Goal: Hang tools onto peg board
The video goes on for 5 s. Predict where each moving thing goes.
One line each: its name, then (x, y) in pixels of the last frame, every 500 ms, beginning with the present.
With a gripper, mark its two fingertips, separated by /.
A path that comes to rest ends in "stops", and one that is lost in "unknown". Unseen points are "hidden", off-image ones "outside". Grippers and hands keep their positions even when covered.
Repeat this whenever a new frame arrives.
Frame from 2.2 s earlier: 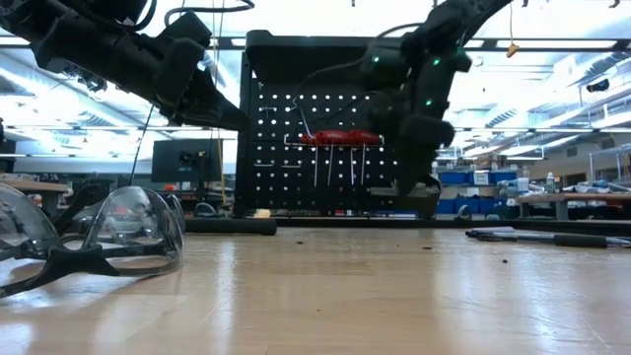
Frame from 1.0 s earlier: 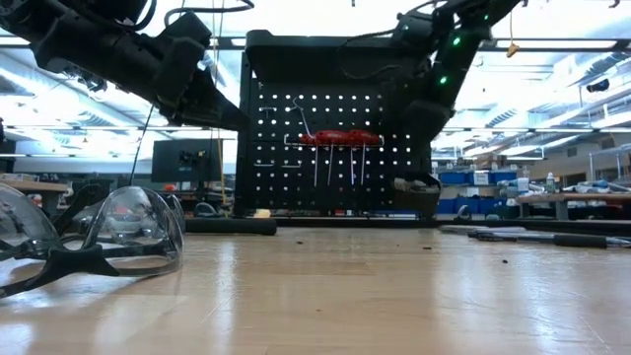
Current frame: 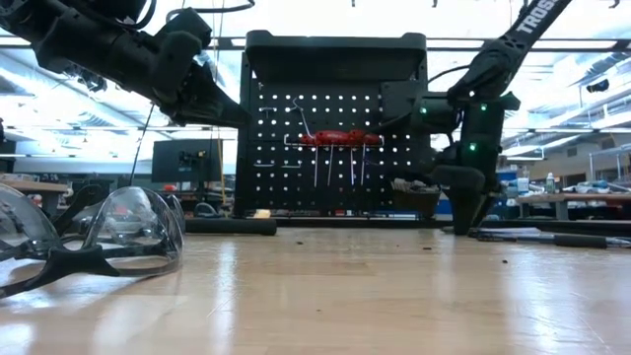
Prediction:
gray screwdriver bit holder: (469, 231) (464, 232) (462, 232) (462, 232) (462, 232) (461, 230) (458, 228) (458, 230) (458, 231) (458, 228) (456, 233)
robot's right gripper: (466, 247)/(474, 245) (460, 225)/(460, 225) (446, 201)/(446, 201) (462, 206)/(461, 206) (471, 250)/(472, 249) (467, 242)/(467, 241) (445, 193)/(445, 193) (456, 236)/(455, 234) (460, 246)/(456, 243) (453, 222)/(453, 222) (453, 221)/(451, 224)

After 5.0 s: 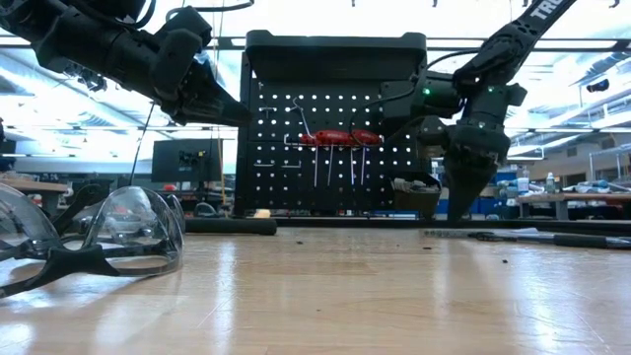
gray screwdriver bit holder: (456, 233) (456, 233) (455, 233) (447, 232) (438, 234) (437, 235) (438, 235) (438, 235) (438, 236) (436, 237) (433, 237)
robot's left gripper: (248, 123)/(251, 119) (248, 122)/(251, 118) (248, 123)/(251, 118) (248, 123)/(251, 118) (248, 123)/(251, 119) (248, 123)/(251, 118) (248, 122)/(251, 118) (248, 122)/(251, 118) (249, 122)/(251, 117) (268, 138)/(269, 130) (347, 196)/(352, 189)
robot's right gripper: (453, 221)/(451, 224) (466, 247)/(465, 247) (467, 250)/(463, 249) (449, 227)/(449, 226) (440, 219)/(438, 218) (444, 243)/(441, 241) (433, 221)/(431, 220) (441, 231)/(439, 228) (445, 235)/(440, 230) (438, 228)/(433, 223) (458, 211)/(452, 212)

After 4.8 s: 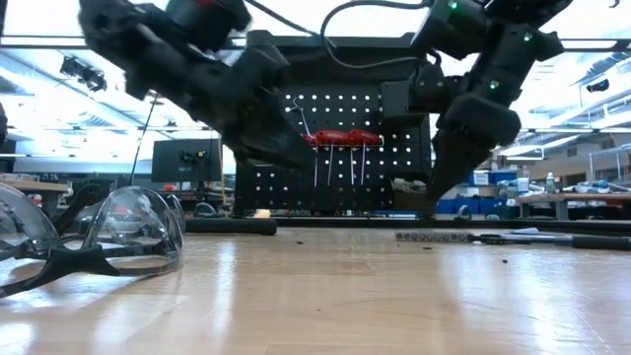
gray screwdriver bit holder: (433, 237) (433, 237) (438, 237) (447, 237) (448, 229) (432, 196) (418, 173) (410, 169) (412, 183) stops
robot's left gripper: (313, 171)/(317, 164) (389, 214)/(397, 209) (407, 242)/(415, 240) (410, 239)/(417, 238) (396, 202)/(402, 198) (365, 203)/(370, 203) (329, 190)/(334, 185) (312, 121)/(313, 101) (297, 142)/(299, 128) (243, 143)/(246, 134) (130, 186)/(128, 186)
robot's right gripper: (435, 199)/(432, 199) (468, 223)/(463, 223) (467, 244)/(461, 243) (467, 257)/(463, 255) (460, 233)/(456, 231) (444, 198)/(442, 196) (411, 156)/(414, 152) (402, 171)/(412, 163) (404, 140)/(410, 136) (379, 117)/(381, 129) (344, 141)/(350, 148)

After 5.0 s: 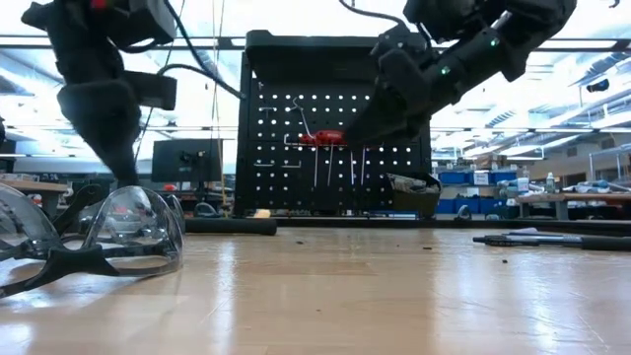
hammer with black grip: (170, 221) (170, 221) (211, 206) (252, 190) (279, 220) (283, 226) (283, 226) (283, 226) (282, 226) (290, 224) (302, 207)
robot's left gripper: (130, 186)/(128, 186) (106, 206)/(105, 212) (101, 236)/(99, 241) (184, 193)/(184, 194) (238, 173)/(238, 173) (269, 103)/(269, 103) (228, 91)/(228, 91) (218, 58)/(218, 58) (206, 69)/(206, 69) (205, 71)/(205, 71) (202, 80)/(202, 80)
robot's right gripper: (344, 141)/(350, 148) (331, 121)/(333, 132) (329, 114)/(331, 126) (336, 128)/(337, 137) (336, 121)/(336, 125) (334, 130)/(336, 138) (274, 176)/(277, 179) (248, 201)/(250, 202) (259, 240)/(262, 238) (270, 234)/(271, 233) (280, 217)/(281, 217)

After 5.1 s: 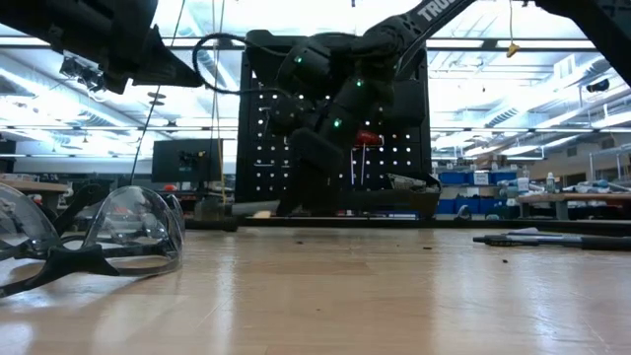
hammer with black grip: (305, 204) (343, 191) (411, 177) (420, 156) (434, 160) (439, 171) (438, 175) (440, 208) (437, 223) stops
robot's left gripper: (201, 83)/(201, 83) (197, 93)/(197, 93) (227, 118)/(227, 118) (284, 123)/(293, 117) (309, 130)/(320, 130) (309, 143)/(318, 151) (311, 134)/(317, 146) (312, 137)/(313, 150) (313, 135)/(314, 149) (317, 129)/(316, 143) (318, 130)/(317, 142)
robot's right gripper: (282, 209)/(283, 209) (324, 199)/(325, 199) (377, 177)/(380, 179) (387, 145)/(390, 147) (399, 157)/(402, 157) (404, 172)/(407, 173) (402, 172)/(404, 174) (406, 212)/(406, 214) (404, 219)/(407, 223) stops

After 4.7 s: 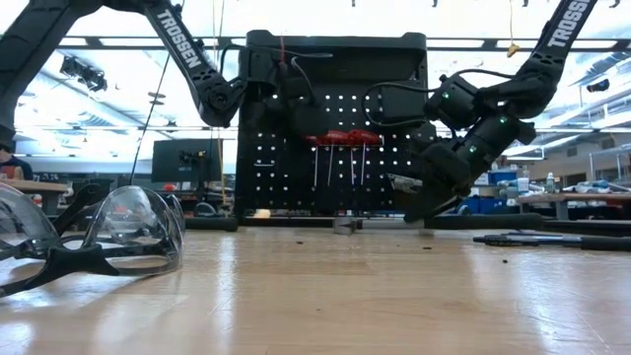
robot's left gripper: (318, 128)/(316, 142) (320, 132)/(320, 140) (318, 132)/(318, 133) (321, 123)/(321, 124) (324, 122)/(324, 122) (326, 109)/(326, 109) (317, 108)/(318, 109) (312, 109)/(326, 111) (298, 115)/(312, 117) (299, 120)/(306, 120) (306, 111)/(306, 111)

